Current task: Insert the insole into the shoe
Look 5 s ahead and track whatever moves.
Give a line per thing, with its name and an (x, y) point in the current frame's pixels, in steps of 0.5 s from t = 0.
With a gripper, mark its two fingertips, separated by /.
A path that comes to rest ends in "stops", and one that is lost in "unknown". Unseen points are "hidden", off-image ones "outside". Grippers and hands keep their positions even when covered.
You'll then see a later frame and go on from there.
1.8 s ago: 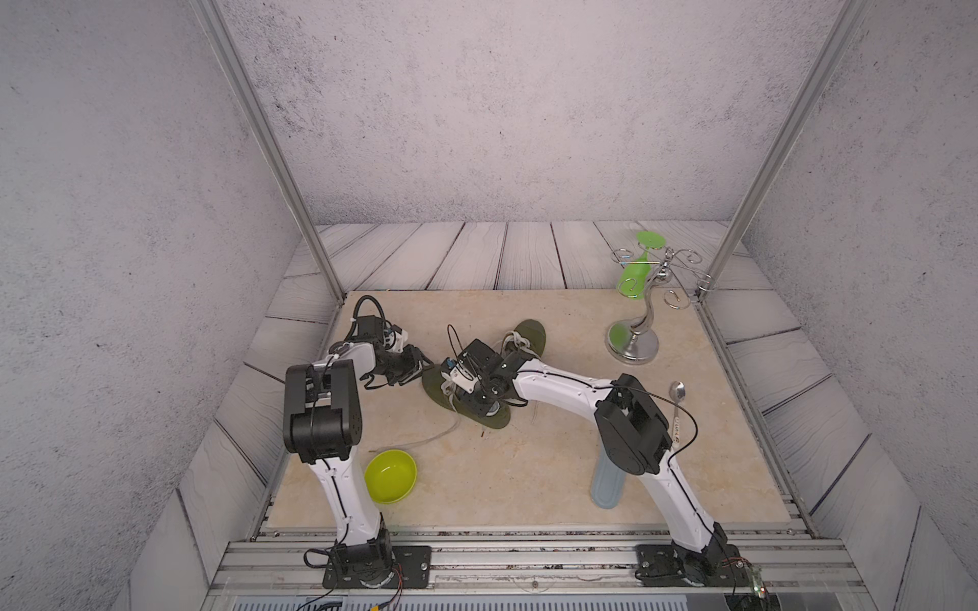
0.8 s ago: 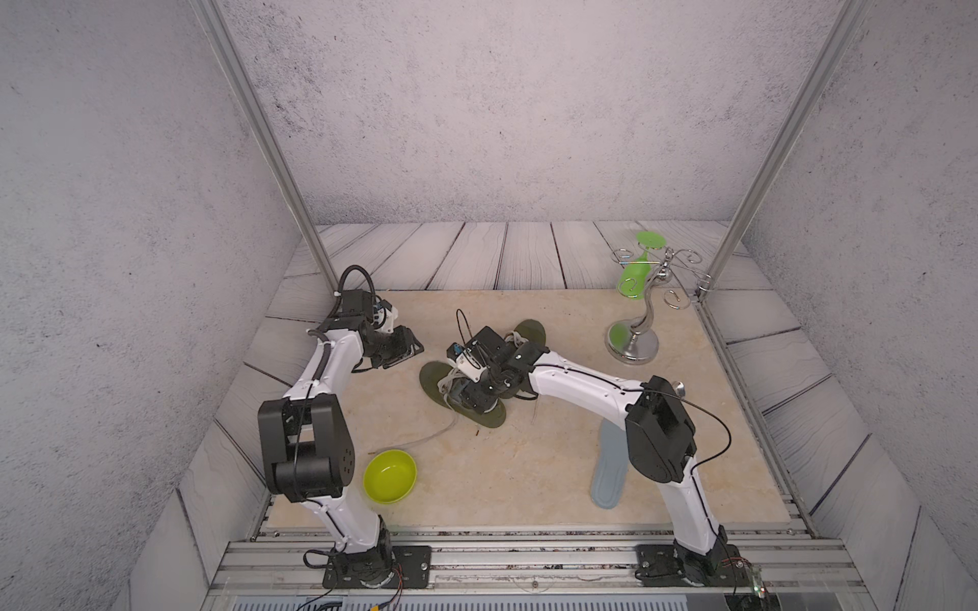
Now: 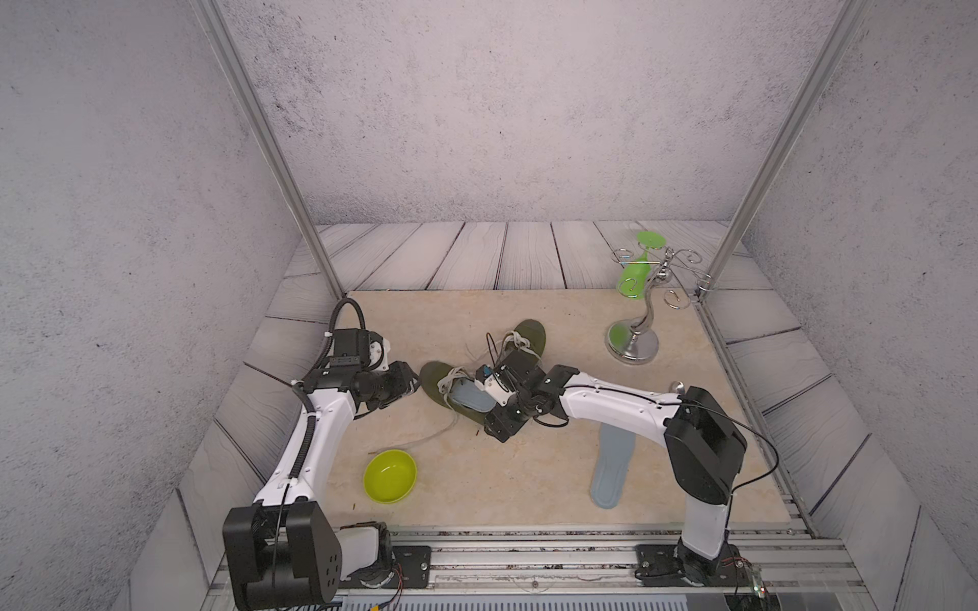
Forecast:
light blue insole: (471, 396) (456, 392) (451, 390) (452, 391) (454, 391) (455, 396) stops
robot's left gripper: (405, 390)/(421, 382) (408, 403)/(425, 394) (435, 406)/(450, 399) (440, 405)/(444, 403) (445, 400)/(445, 400) (448, 403)/(448, 403) (449, 406)/(449, 405) (450, 406)/(451, 406) (452, 406)/(453, 406) (452, 403)/(453, 403) (450, 412)/(450, 411)
robot's right gripper: (487, 431)/(508, 410) (458, 429)/(478, 412) (478, 417)/(499, 398) (472, 390)/(488, 374) (464, 399)/(468, 396) (459, 412)/(460, 411) (453, 413)/(453, 413) (465, 408)/(467, 406) (468, 421)/(470, 420) (468, 414)/(470, 413) (457, 421)/(459, 420)

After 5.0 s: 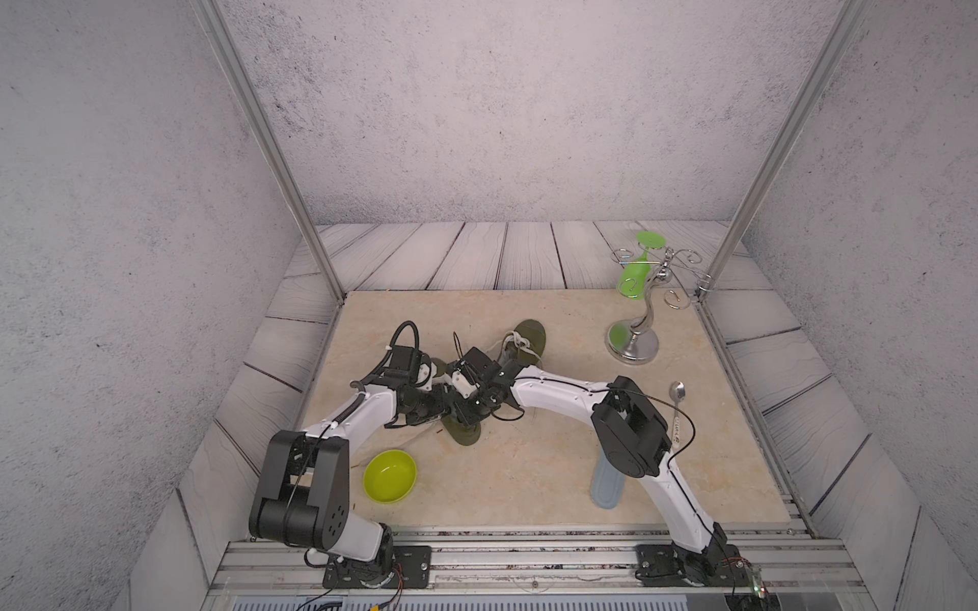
olive green shoe: (452, 400) (446, 390) (443, 376) (443, 367) stops
light blue insole: (452, 400) (446, 393) (439, 379) stops
robot's left gripper: (450, 412)/(450, 411) (440, 396)/(441, 396) (427, 378)/(428, 378) (414, 366)/(429, 364) (427, 376)/(430, 376) (433, 380)/(433, 380) (430, 388)/(431, 388) (435, 385)/(439, 386) (431, 394)/(435, 395) (443, 389)/(448, 389) (420, 379)/(425, 378)
robot's right gripper: (457, 421)/(459, 420) (469, 409)/(471, 408) (486, 419)/(489, 416) (489, 416)/(494, 412) (492, 413)/(498, 409) (504, 408)/(509, 405) (505, 409)/(511, 406) (505, 409)/(511, 406) (505, 409)/(511, 406) (507, 409)/(512, 406) (477, 400)/(484, 395)

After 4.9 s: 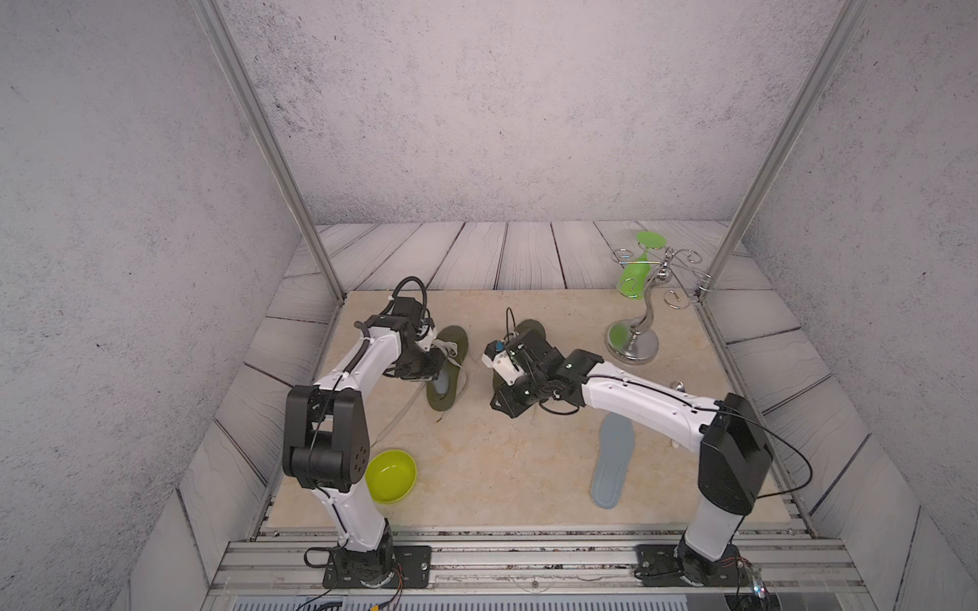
robot's left gripper: (432, 378)/(437, 378) (404, 390)/(409, 388) (408, 407)/(413, 405) (410, 413)/(415, 411) (409, 412)/(414, 410) (410, 413)/(415, 410) (410, 404)/(416, 401) (434, 369)/(452, 368) (441, 384)/(464, 385) (448, 392)/(472, 392) (452, 390)/(475, 389)
robot's right gripper: (492, 406)/(498, 401) (439, 396)/(450, 388) (426, 400)/(441, 391) (417, 400)/(431, 393) (419, 402)/(431, 398) (418, 400)/(429, 397) (421, 372)/(432, 368) (485, 372)/(500, 368) (506, 375)/(521, 372) stops

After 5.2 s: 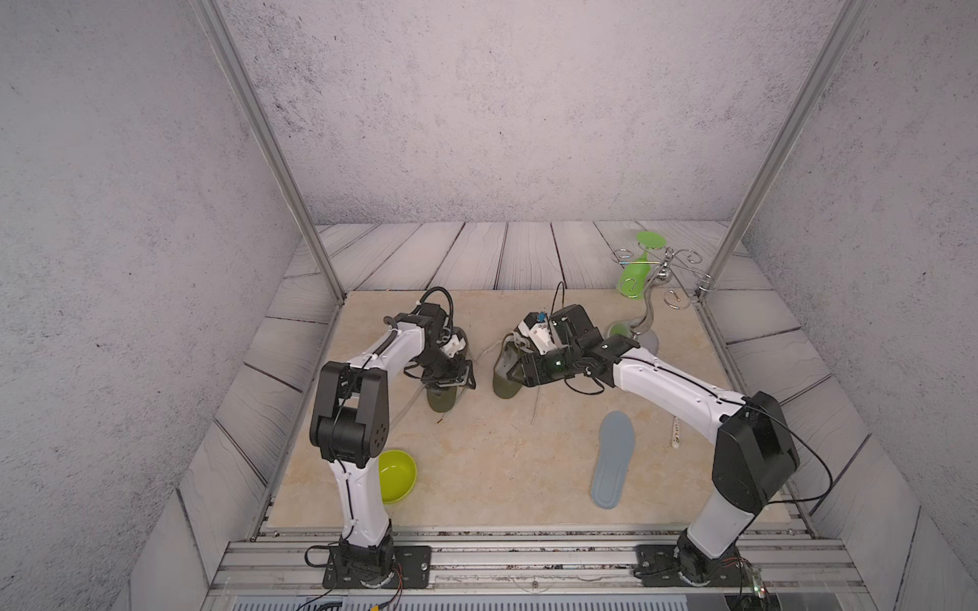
robot's left gripper: (453, 390)/(475, 388) (456, 385)/(478, 383) (447, 360)/(471, 358) (477, 382)/(502, 383) (493, 357)/(514, 360) (496, 353)/(508, 356) (507, 353)/(508, 353) (504, 363)/(505, 363) (496, 356)/(510, 353) (490, 356)/(505, 354) (511, 379)/(526, 378)
robot's right gripper: (508, 376)/(523, 373) (510, 376)/(524, 373) (533, 383)/(551, 380) (614, 422)/(636, 425) (625, 438)/(647, 443) (626, 436)/(647, 441) (627, 434)/(648, 440) (626, 436)/(648, 442) (626, 462)/(642, 468) (620, 468)/(630, 473) (620, 466)/(621, 467)

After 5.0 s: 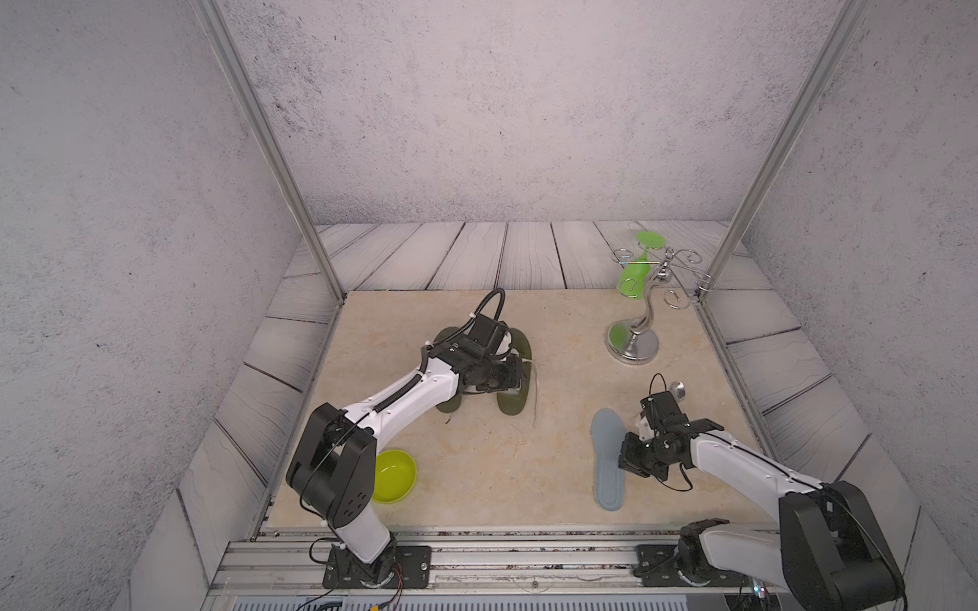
light blue insole: (610, 458) (598, 431) (584, 411) (576, 405) (572, 398) (565, 390) (562, 373) stops
robot's left gripper: (513, 381)/(528, 379) (543, 410)/(557, 407) (559, 403)/(572, 400) (557, 390)/(570, 387) (567, 377)/(567, 377) (551, 367)/(552, 367) (541, 358)/(541, 358) (537, 356)/(537, 356) (536, 358)/(536, 357) (535, 359)/(535, 359) (532, 372)/(536, 358)
robot's right gripper: (620, 466)/(621, 466) (613, 435)/(613, 435) (596, 417)/(597, 417) (589, 412)/(589, 412) (588, 409)/(589, 410) (586, 392)/(618, 394) (567, 381)/(600, 368) (556, 388)/(588, 373) (553, 394)/(583, 379) (559, 393)/(580, 382) (566, 393)/(580, 386)

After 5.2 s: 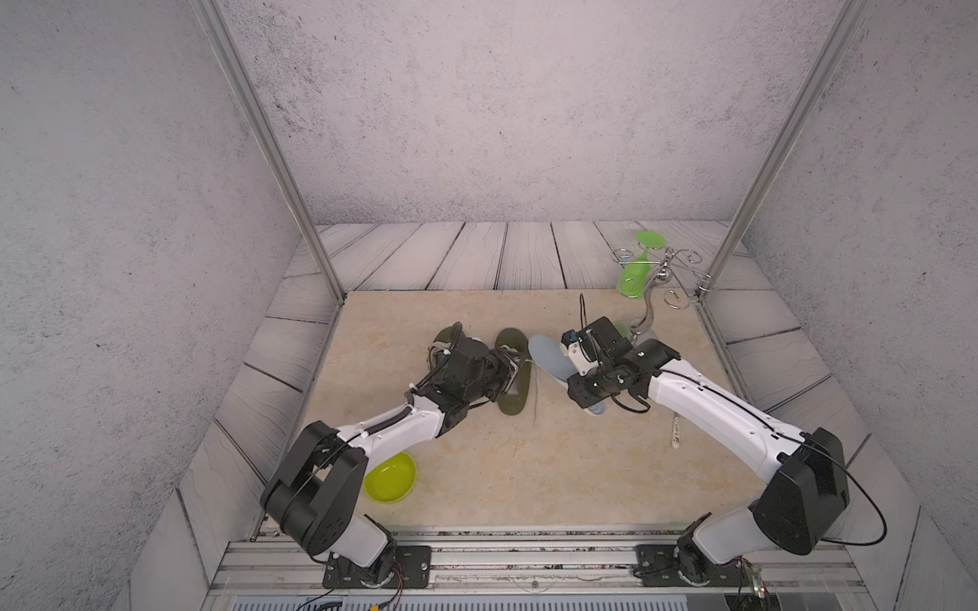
olive green shoe: (513, 371) (513, 371) (513, 371) (513, 371) (513, 371) (513, 371) (513, 371) (514, 373) (516, 378) (514, 397) (507, 400)
light blue insole: (567, 373) (577, 378) (591, 381) (599, 384) (605, 386) (607, 387) (608, 388) (607, 388) (604, 390) stops
robot's left gripper: (516, 369)/(523, 355) (498, 341)/(516, 344) (511, 373)/(515, 388) (513, 368)/(513, 383) (509, 365)/(508, 378) (505, 364)/(505, 376) (507, 364)/(507, 364) (511, 360)/(511, 361) (515, 359)/(516, 359) (504, 370)/(505, 370) (511, 378)/(512, 379)
robot's right gripper: (571, 394)/(584, 388) (581, 398)/(594, 392) (594, 402)/(608, 397) (604, 407)/(618, 403) (609, 407)/(622, 403) (610, 408)/(623, 404) (611, 409)/(623, 406) (610, 410)/(622, 407) (608, 410)/(619, 407) (604, 416)/(614, 413) (608, 410)/(619, 407)

